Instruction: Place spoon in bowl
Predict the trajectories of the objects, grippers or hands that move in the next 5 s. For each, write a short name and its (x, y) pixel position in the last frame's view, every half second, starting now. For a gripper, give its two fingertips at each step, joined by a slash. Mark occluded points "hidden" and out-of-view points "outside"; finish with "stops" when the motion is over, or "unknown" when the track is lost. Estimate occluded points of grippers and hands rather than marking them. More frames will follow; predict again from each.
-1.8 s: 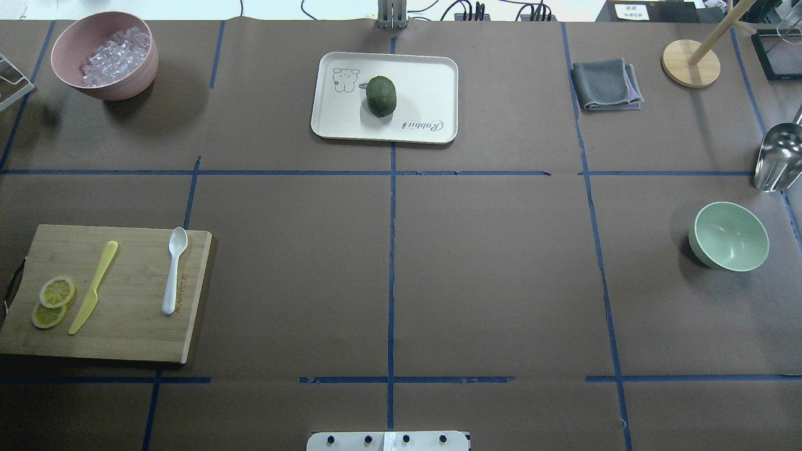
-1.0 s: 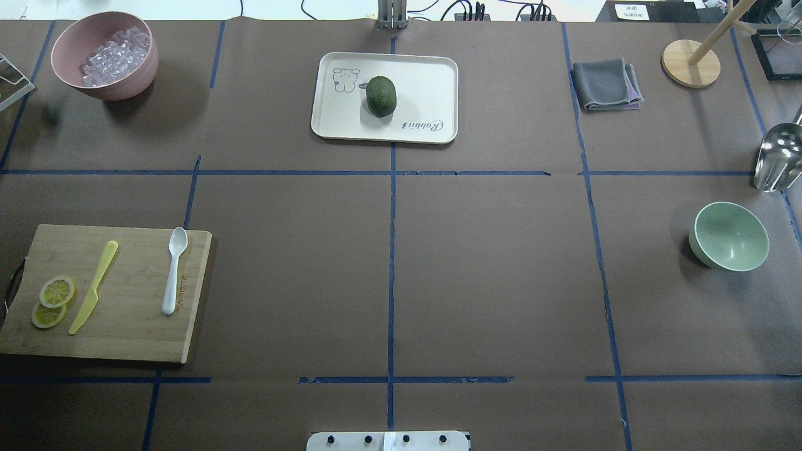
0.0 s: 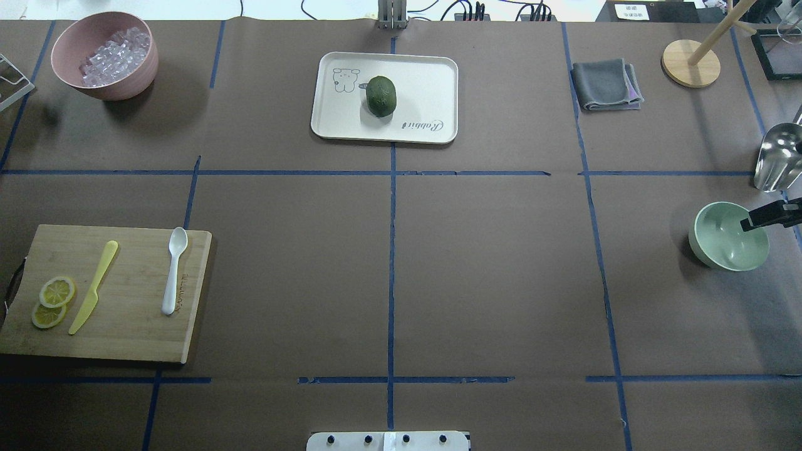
light green bowl: (728, 237) (728, 237) (711, 227) (620, 214) (510, 224) (403, 248) (391, 257) stops
robot's right gripper: (742, 225)/(780, 221) (755, 235)/(765, 233) (744, 225)/(745, 225) (655, 213)/(656, 213) (529, 217)/(531, 218) (437, 255)/(439, 256) (422, 267)/(424, 267) (413, 265)/(425, 268) (413, 227)/(456, 237) (510, 176)/(560, 175) (664, 160)/(710, 146)

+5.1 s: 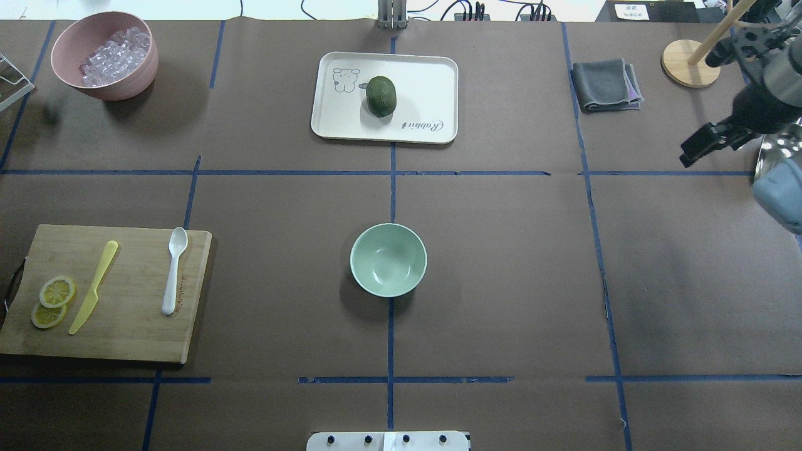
white plastic spoon: (174, 268) (174, 268) (174, 268) (174, 268) (174, 268) (174, 268) (174, 268) (174, 268) (173, 268) (174, 268) (193, 261)
robot's left gripper: outside outside outside (27, 185)/(73, 192) (101, 224)/(148, 225) (131, 247)/(177, 249) (139, 261)/(186, 264) (151, 273)/(190, 277) (164, 274)/(188, 277) (173, 275)/(181, 276) (188, 269)/(197, 270)
robot's right gripper: (684, 163)/(729, 147) outside outside stops

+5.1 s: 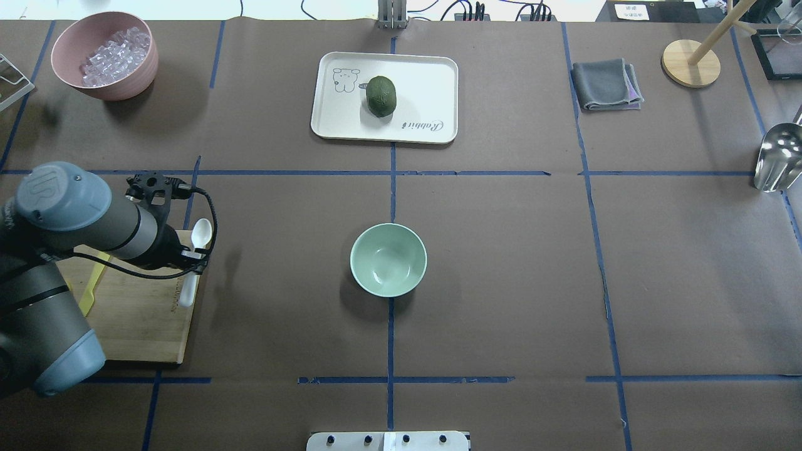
white plastic spoon: (195, 259) (223, 253) (340, 250) (389, 263) (386, 275) stops
robot's left gripper: (195, 267)/(204, 268) (284, 253)/(292, 255) (352, 255)/(361, 257) (386, 268)/(395, 270) (373, 278)/(412, 285) (343, 270)/(391, 279) (239, 226)/(284, 242) (81, 175)/(129, 191) outside outside outside

